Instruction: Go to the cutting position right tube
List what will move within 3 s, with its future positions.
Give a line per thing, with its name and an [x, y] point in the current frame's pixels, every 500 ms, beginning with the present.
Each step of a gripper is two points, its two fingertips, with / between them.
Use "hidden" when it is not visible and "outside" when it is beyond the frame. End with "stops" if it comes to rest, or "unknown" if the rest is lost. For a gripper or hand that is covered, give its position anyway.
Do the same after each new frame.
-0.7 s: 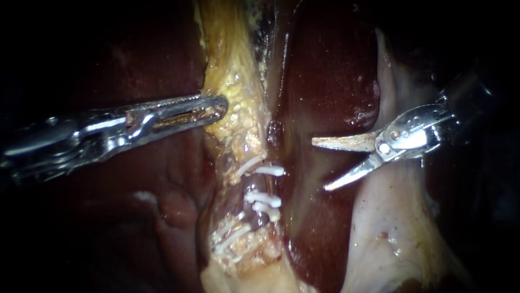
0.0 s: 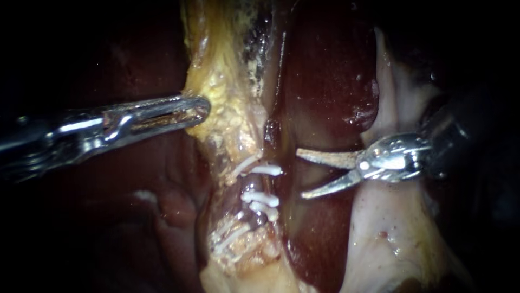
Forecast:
yellowish gallbladder: [228, 82] [221, 83] [213, 85] [206, 85] [202, 83] stops
left gripper: [210, 106]/[208, 112] [193, 105]/[191, 111] [176, 104]/[174, 110] [161, 103]/[159, 108] [155, 98]/[152, 105] stops
right gripper: [297, 151]/[301, 195] [283, 161]/[287, 200] [269, 170]/[273, 205] [256, 179]/[259, 210] [246, 185]/[244, 215] [239, 181]/[235, 211] [231, 182]/[225, 205]

